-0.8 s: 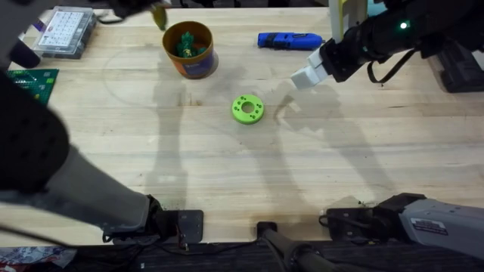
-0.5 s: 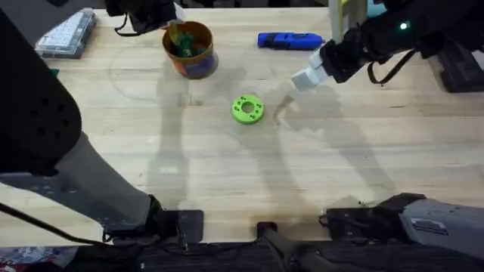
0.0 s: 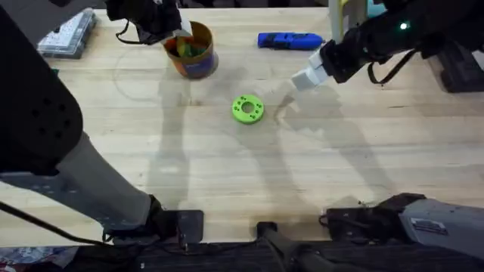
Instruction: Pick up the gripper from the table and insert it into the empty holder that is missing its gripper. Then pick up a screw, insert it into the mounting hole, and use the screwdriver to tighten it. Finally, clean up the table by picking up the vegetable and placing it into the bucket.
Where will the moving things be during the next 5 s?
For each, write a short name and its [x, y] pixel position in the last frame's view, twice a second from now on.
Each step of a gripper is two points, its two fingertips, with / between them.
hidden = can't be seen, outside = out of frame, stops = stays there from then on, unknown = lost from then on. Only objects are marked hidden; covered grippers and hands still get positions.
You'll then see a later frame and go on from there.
robot's left gripper: [186, 39]/[187, 39] [191, 42]/[192, 42] [183, 45]/[207, 33] [182, 46]/[209, 34] [158, 24]/[193, 15] [110, 40]/[163, 37] [99, 60]/[157, 57] stops
robot's right gripper: [297, 78]/[326, 55] [297, 78]/[326, 55] [297, 78]/[326, 55] [297, 78]/[326, 55] [298, 81]/[327, 58] [302, 79]/[333, 57] [335, 38]/[382, 16] stops

